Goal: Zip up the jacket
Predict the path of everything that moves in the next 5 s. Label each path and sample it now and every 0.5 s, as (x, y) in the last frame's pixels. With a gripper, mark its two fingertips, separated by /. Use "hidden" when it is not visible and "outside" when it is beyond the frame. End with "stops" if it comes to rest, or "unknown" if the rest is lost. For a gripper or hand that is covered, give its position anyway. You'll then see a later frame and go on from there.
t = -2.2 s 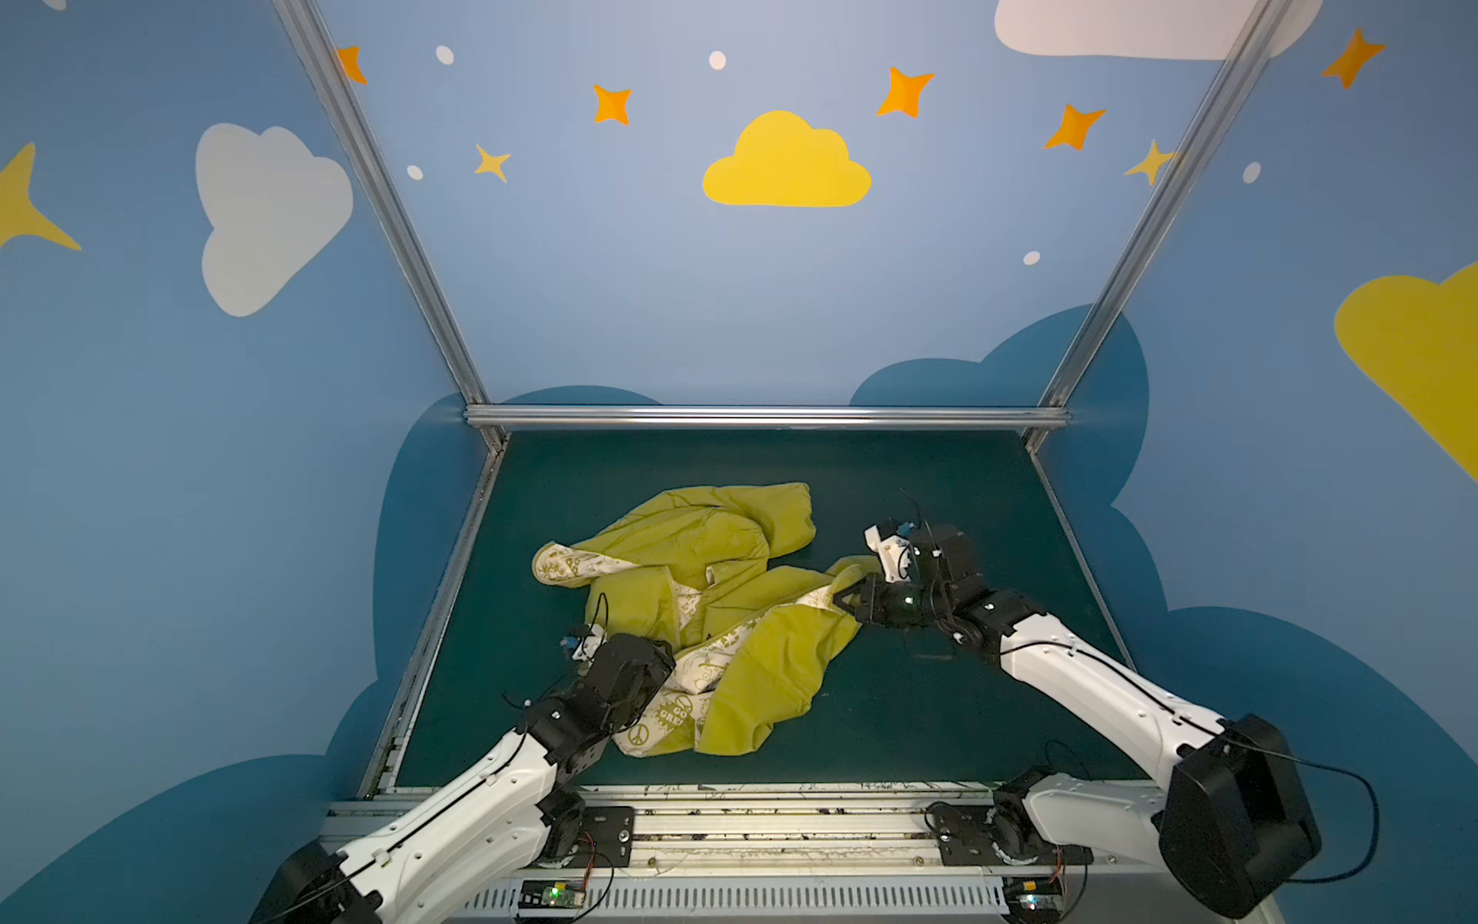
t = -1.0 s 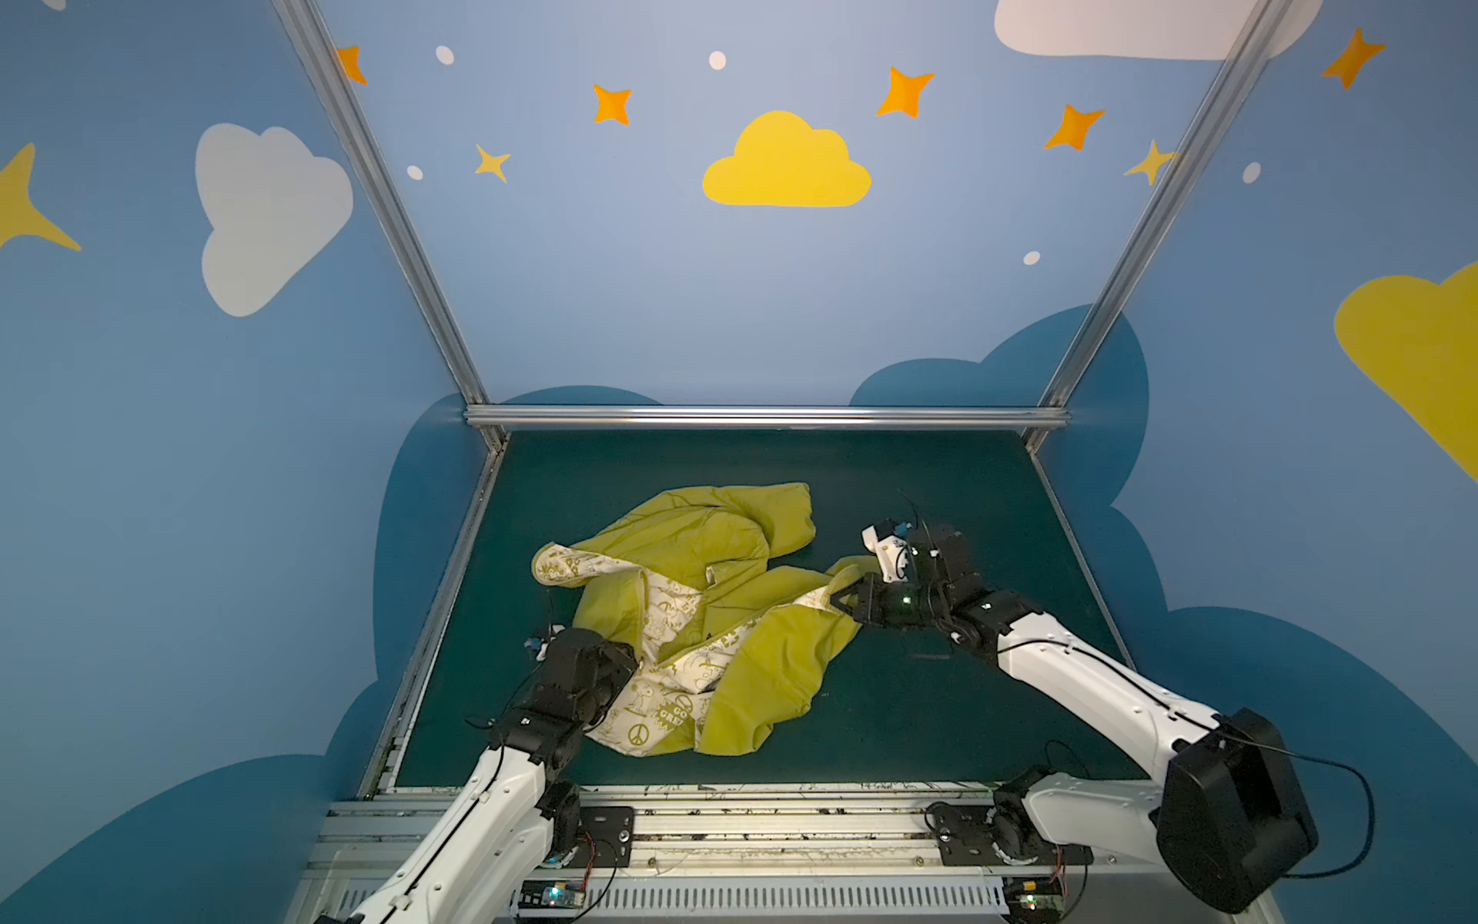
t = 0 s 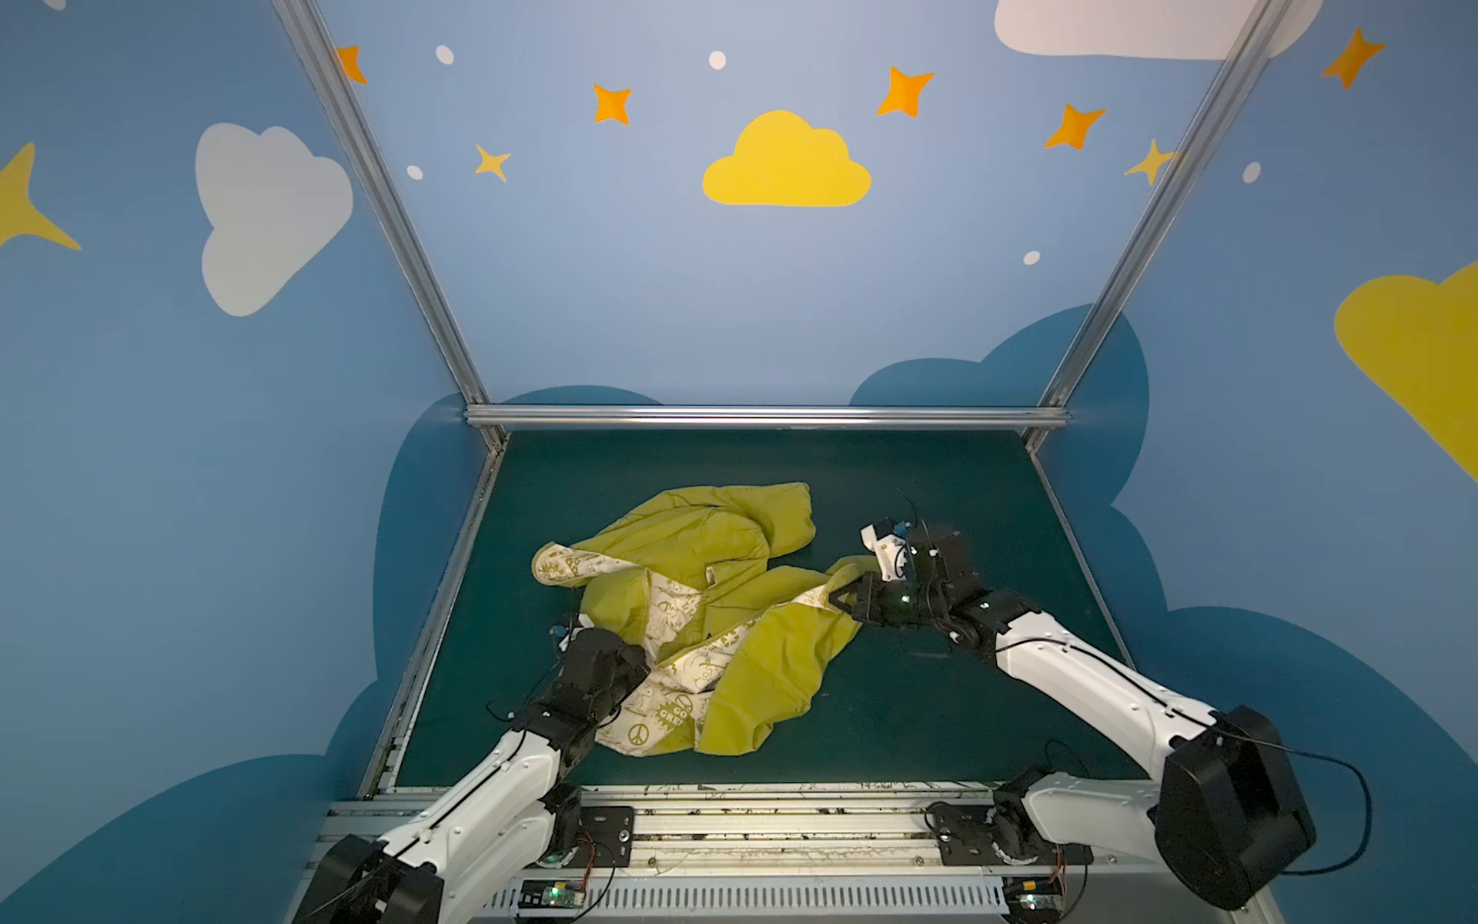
robot's left gripper: (636, 657)/(642, 651) (653, 626)/(653, 626) (691, 584)/(691, 584) (702, 592)/(702, 592) stops
robot's right gripper: (830, 598)/(831, 598) (819, 597)/(819, 597) (762, 581)/(762, 581) (736, 587)/(736, 587) stops

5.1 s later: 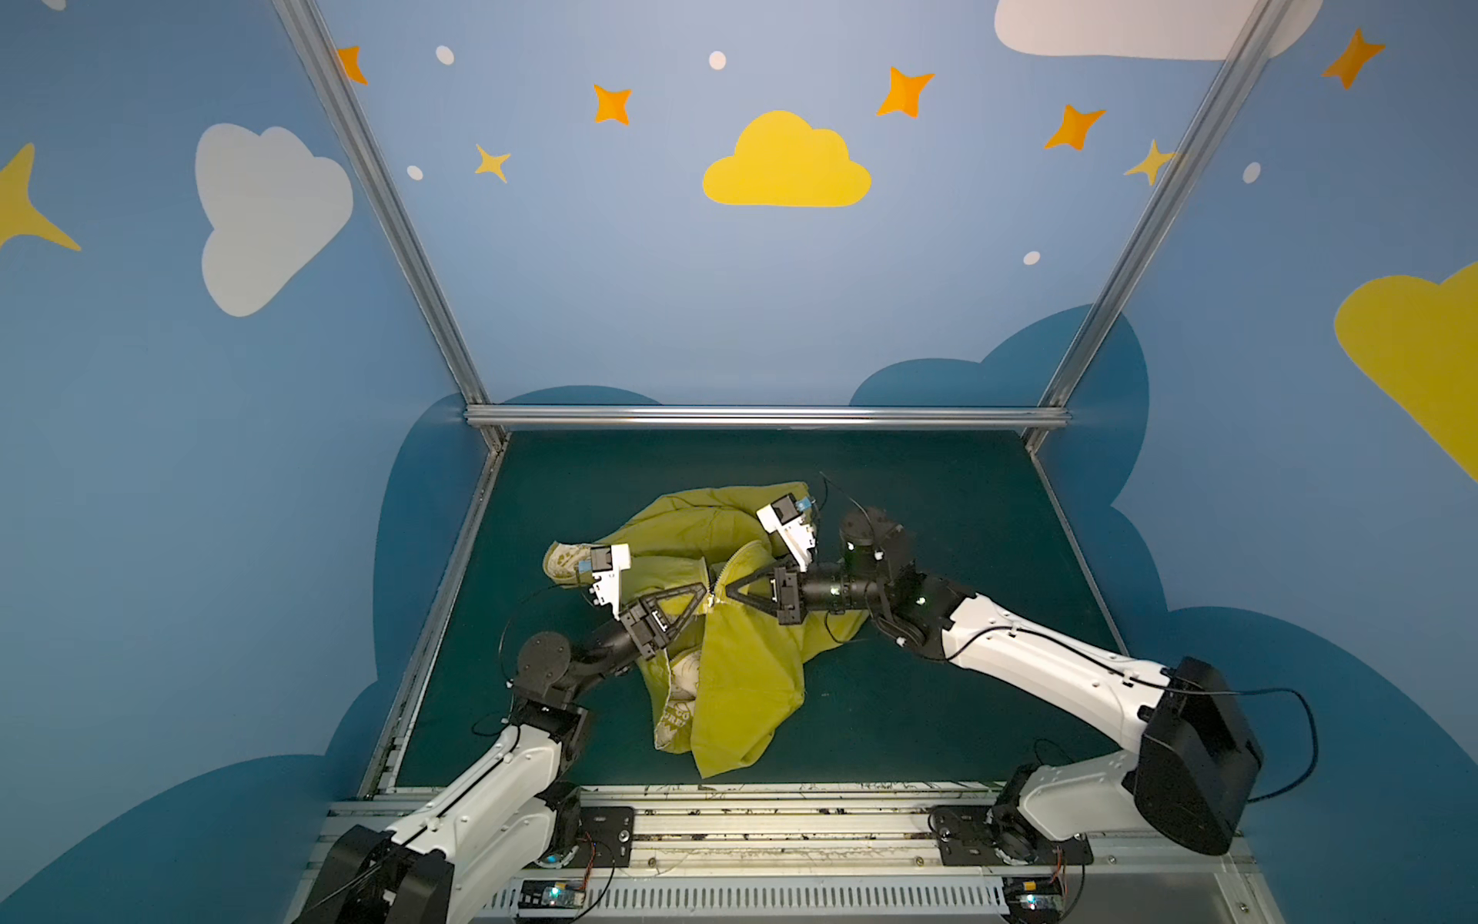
robot's right gripper: (726, 591)/(727, 591) (725, 597)/(725, 597) (723, 598)/(723, 597) (723, 600)/(723, 600) (727, 602)/(727, 602) (720, 619)/(720, 619) (715, 625)/(715, 624) (711, 631)/(712, 631) (707, 630)/(708, 629) (704, 637)/(704, 636) (724, 675)/(731, 670)

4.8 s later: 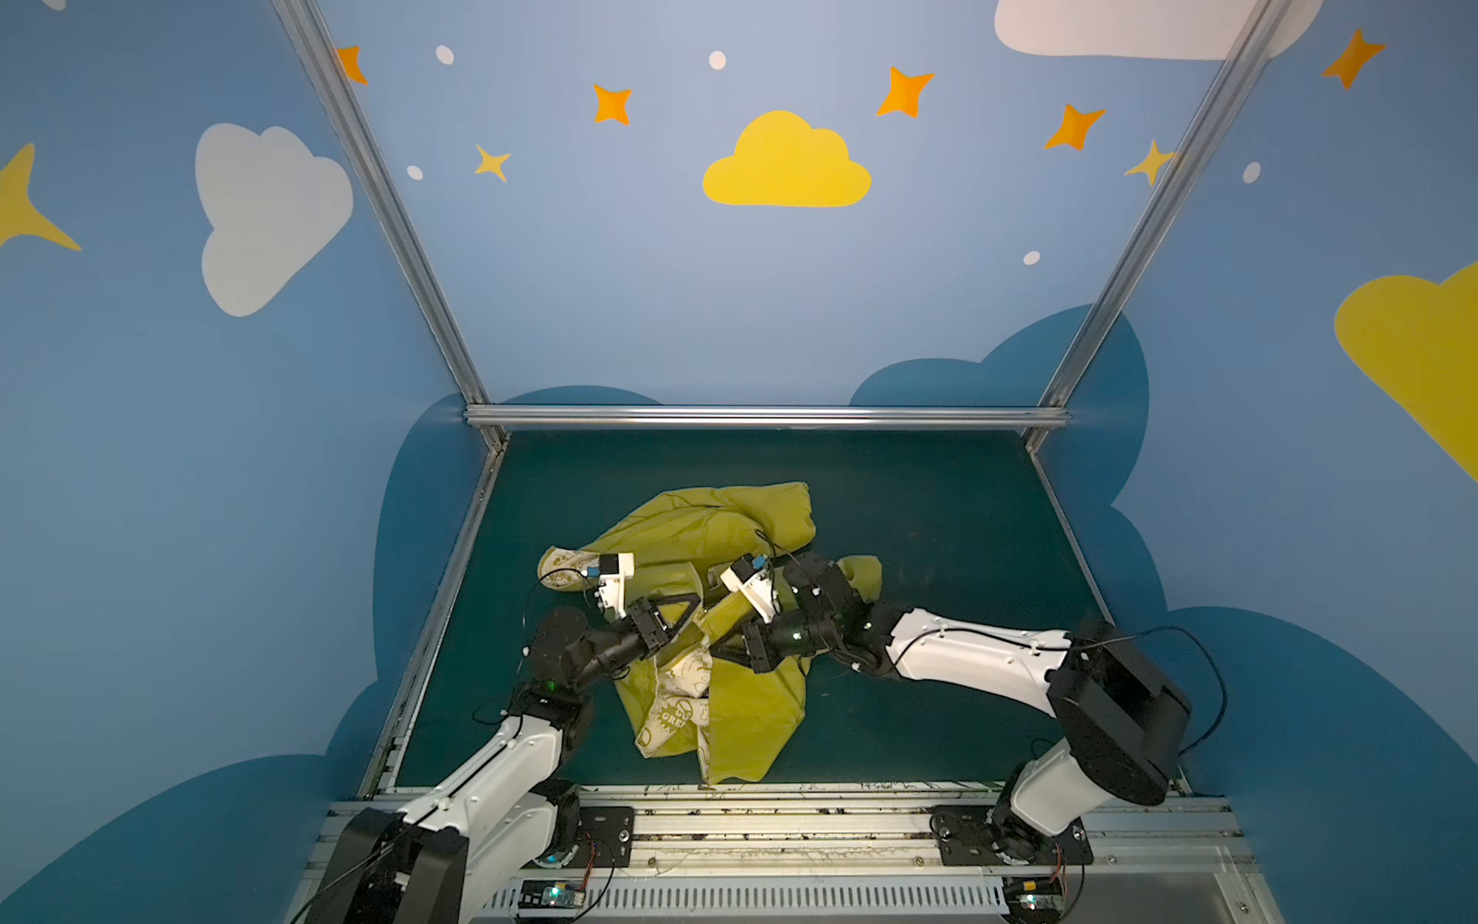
robot's right gripper: (710, 653)/(713, 650) (744, 645)/(753, 633) (716, 625)/(720, 602) (701, 619)/(702, 601) (707, 619)/(708, 603) (705, 619)/(705, 611) (704, 619)/(704, 615) (703, 618)/(703, 615) (704, 621)/(705, 611) (719, 625)/(725, 603) (722, 609)/(729, 592)

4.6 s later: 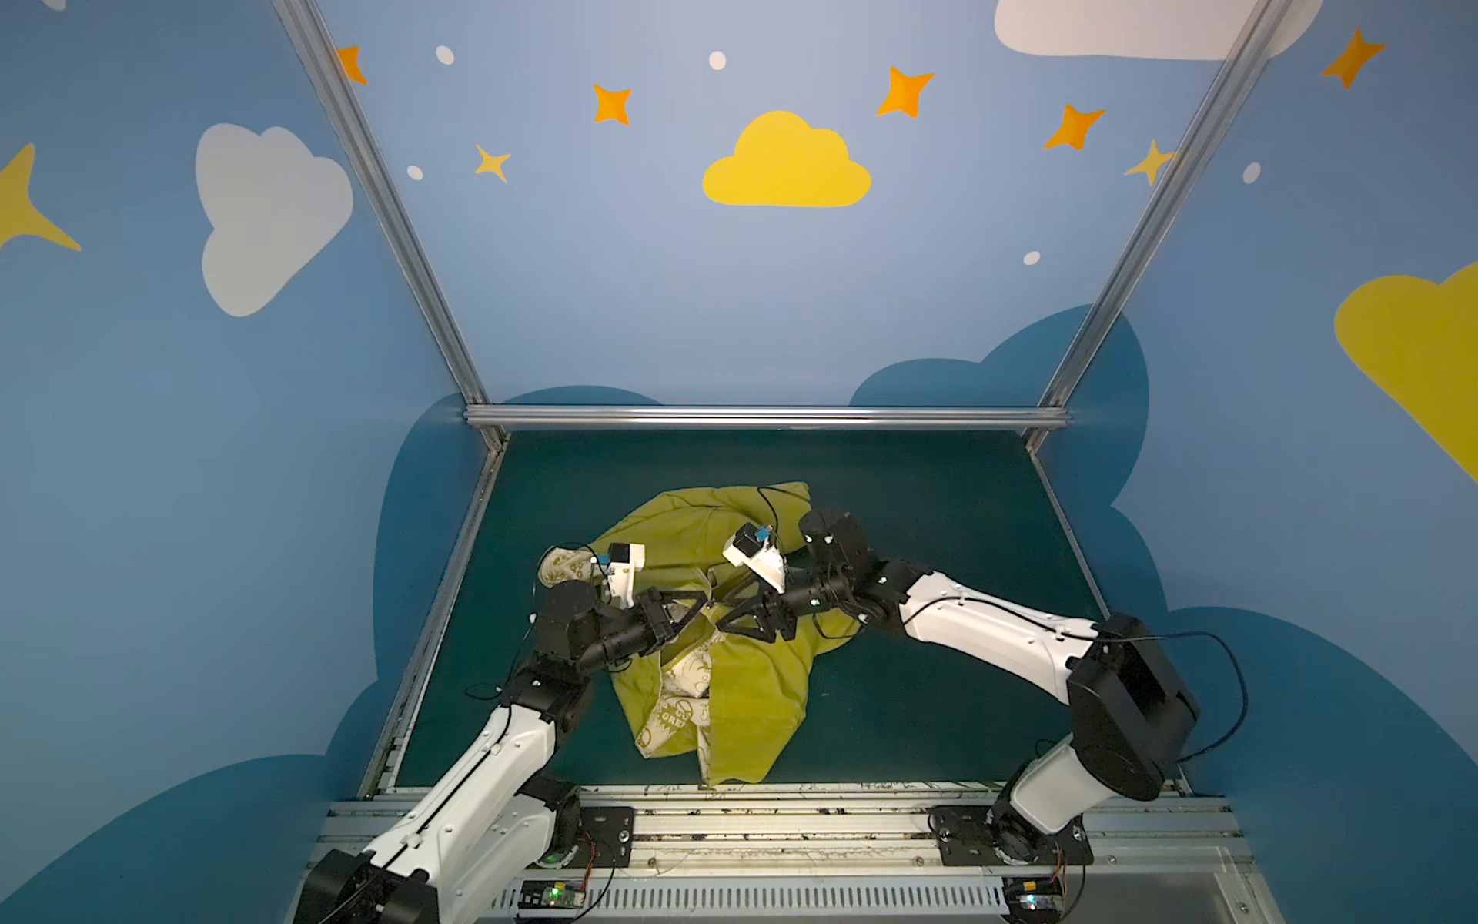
robot's right gripper: (719, 625)/(725, 602) (722, 610)/(729, 593) (728, 628)/(734, 609) (720, 646)/(727, 622) (718, 633)/(718, 631) (714, 632)/(715, 631) (715, 634)/(715, 634) (713, 638)/(713, 638) (744, 622)/(747, 609) (739, 620)/(741, 614) (730, 608)/(731, 603)

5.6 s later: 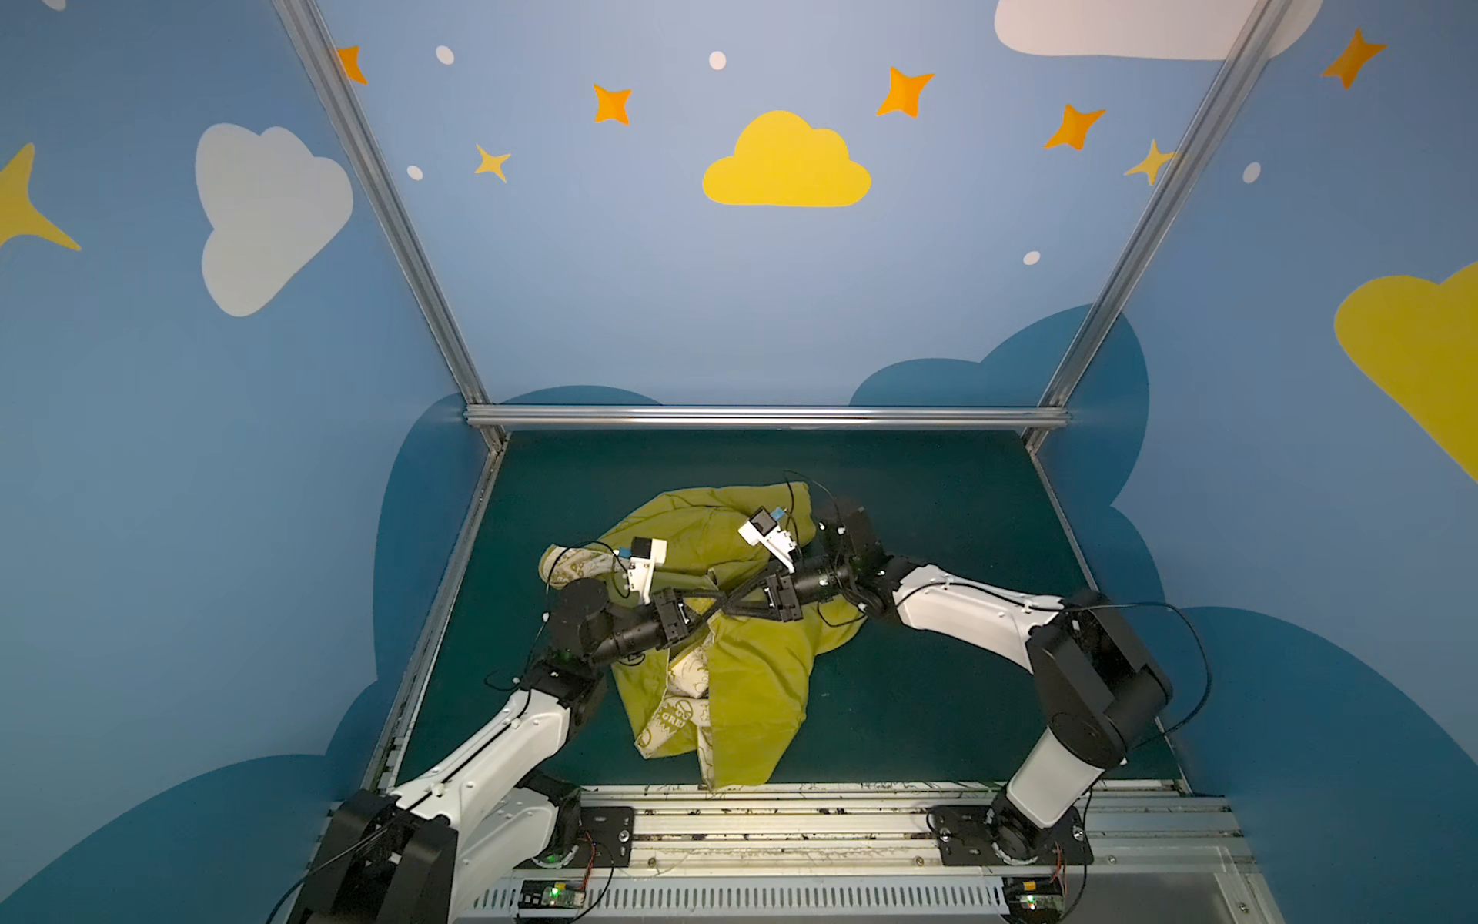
robot's left gripper: (724, 599)/(725, 598) (722, 598)/(723, 597) (719, 601)/(726, 597) (711, 603)/(714, 600) (708, 604)/(711, 602) (709, 604)/(711, 603) (707, 605)/(707, 605) (701, 611)/(701, 611) (697, 625)/(712, 618) (703, 625)/(703, 625) (659, 627)/(659, 627)
robot's right gripper: (723, 610)/(724, 607) (723, 606)/(723, 606) (722, 606)/(722, 606) (722, 602)/(722, 602) (722, 600)/(722, 600) (725, 597)/(725, 597) (728, 594)/(729, 594) (734, 592)/(734, 592) (727, 606)/(728, 605) (730, 598)/(730, 598) (760, 576)/(761, 576)

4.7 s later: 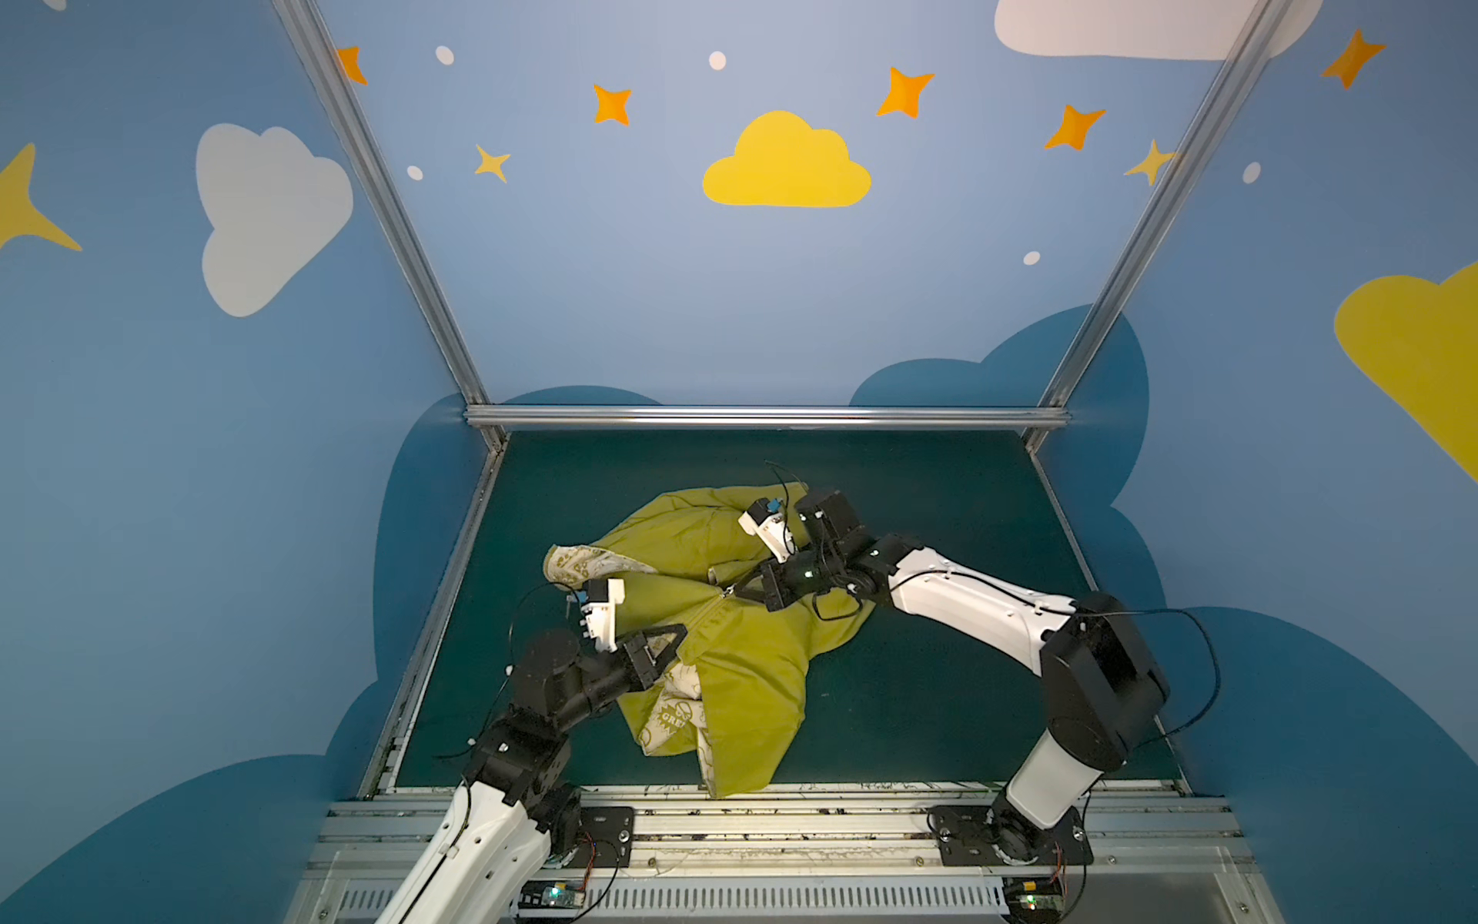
green jacket with patterned lining: (711, 624) (719, 611) (715, 606) (696, 616) (686, 626) (686, 626) (686, 626) (686, 624) (696, 562) (714, 591) (718, 601)
robot's left gripper: (684, 631)/(684, 631) (629, 588)/(630, 588) (577, 481)/(577, 480) (548, 583)/(578, 561) (527, 636)/(573, 593) (591, 637)/(639, 606) (614, 627)/(652, 615) (629, 539)/(629, 539) (679, 441)/(680, 441) (638, 589)/(638, 589) (637, 594)/(637, 594)
robot's right gripper: (737, 589)/(737, 589) (786, 557)/(787, 557) (839, 509)/(840, 509) (721, 551)/(739, 544) (702, 633)/(717, 625) (711, 597)/(726, 590) (724, 579)/(744, 573) (736, 567)/(736, 567) (811, 478)/(832, 475) (743, 537)/(775, 531) (742, 541)/(750, 539)

